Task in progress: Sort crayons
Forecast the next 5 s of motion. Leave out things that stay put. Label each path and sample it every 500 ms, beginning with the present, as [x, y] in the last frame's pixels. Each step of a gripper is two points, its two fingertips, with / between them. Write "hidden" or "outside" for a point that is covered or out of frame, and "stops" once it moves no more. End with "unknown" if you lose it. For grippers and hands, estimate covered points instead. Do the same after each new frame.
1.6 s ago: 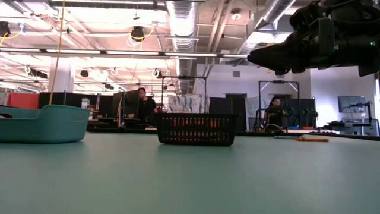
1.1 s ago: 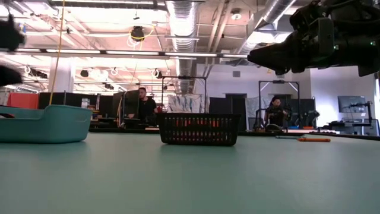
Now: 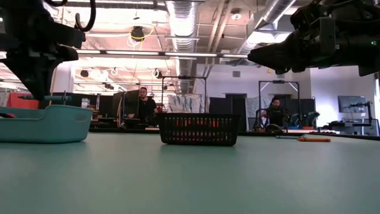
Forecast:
robot's left gripper: [46, 97]/[45, 97] [40, 98]/[39, 98] [42, 97]/[33, 98] [94, 49]/[88, 47] [94, 39]/[90, 36] [84, 23]/[77, 18] [83, 25]/[75, 20] [86, 49]/[80, 45] stops
robot's right gripper: [250, 54]/[247, 57] [250, 54]/[247, 57] [250, 54]/[247, 57] [250, 52]/[247, 55] [249, 49]/[247, 53] [229, 58]/[228, 63] [270, 51]/[269, 59] outside outside outside outside

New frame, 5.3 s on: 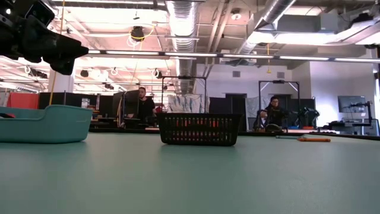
blue crayon: hidden hidden hidden hidden [375, 97] [277, 65] [170, 54] [100, 72] [78, 79] hidden hidden
robot's right gripper: outside outside outside outside outside [287, 83]/[287, 84] [158, 37]/[159, 38] [97, 60]/[97, 61] [75, 71]/[75, 72] [76, 79]/[82, 84] [107, 70]/[110, 74]

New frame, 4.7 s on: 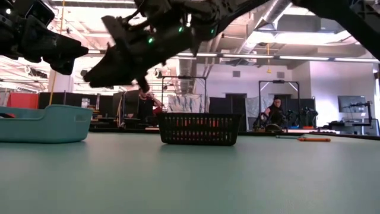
light blue crayon: [289, 137] [289, 137] [289, 137] [289, 137] [289, 137] [289, 137] [289, 137] [289, 137] [289, 137] [276, 126] [256, 107]
robot's right gripper: [82, 81]/[87, 85] [129, 66]/[132, 70] [194, 51]/[196, 56] [223, 69]/[224, 74] [247, 101]/[250, 102] [270, 114]/[273, 114] [279, 123]/[281, 122] [285, 134]/[286, 133] [285, 141]/[287, 140] [282, 138]/[282, 137] [253, 108]/[253, 108]

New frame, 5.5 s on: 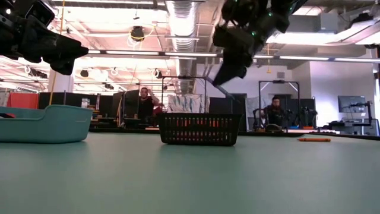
light blue crayon: [220, 89] [181, 69] [143, 49] [95, 55] [93, 72] [92, 83] [83, 94] hidden hidden hidden hidden
robot's right gripper: [217, 89]/[217, 89] [172, 42]/[172, 42] [143, 39]/[144, 40] [93, 40]/[94, 40] [91, 68]/[92, 68] [92, 59]/[92, 59] [104, 64]/[104, 64] [76, 87]/[77, 88] [72, 93]/[79, 98] [103, 84]/[109, 88] [181, 71]/[184, 75]

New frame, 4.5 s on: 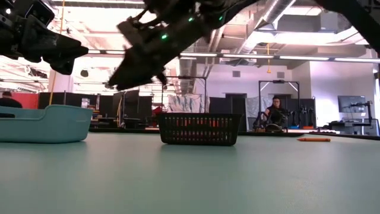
robot's left gripper: [86, 50]/[80, 45] [86, 50]/[80, 45] [86, 50]/[80, 45] [86, 50]/[80, 45] [87, 48]/[81, 44] [89, 44]/[84, 36] [77, 61]/[74, 56] [19, 72]/[10, 67] outside outside outside
robot's right gripper: [103, 84]/[109, 88] [181, 71]/[184, 75] [227, 73]/[227, 79] [251, 61]/[248, 69] [282, 34]/[274, 46] [293, 29]/[282, 42] [289, 31]/[280, 43] [289, 40]/[280, 51] stops

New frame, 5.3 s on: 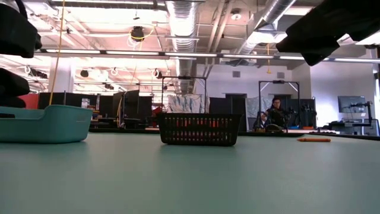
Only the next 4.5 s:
purple crayon: hidden hidden [44, 109] [90, 103] [147, 95] [205, 88] [202, 93] hidden hidden hidden
black basket: [199, 129] [206, 129] stops
robot's left gripper: outside outside [46, 122]/[43, 122] [131, 51]/[130, 50] [187, 69]/[186, 68] [212, 81]/[212, 81] [211, 88]/[211, 88] [211, 86]/[210, 86] [198, 58]/[197, 56] [164, 53]/[162, 49]
robot's right gripper: [290, 38]/[281, 49] [289, 35]/[280, 47] [291, 34]/[281, 46] [290, 31]/[281, 44] [290, 32]/[280, 44] [286, 36]/[277, 47] [272, 42]/[266, 52] [273, 41]/[266, 51] [269, 41]/[263, 51] [243, 45]/[240, 54]

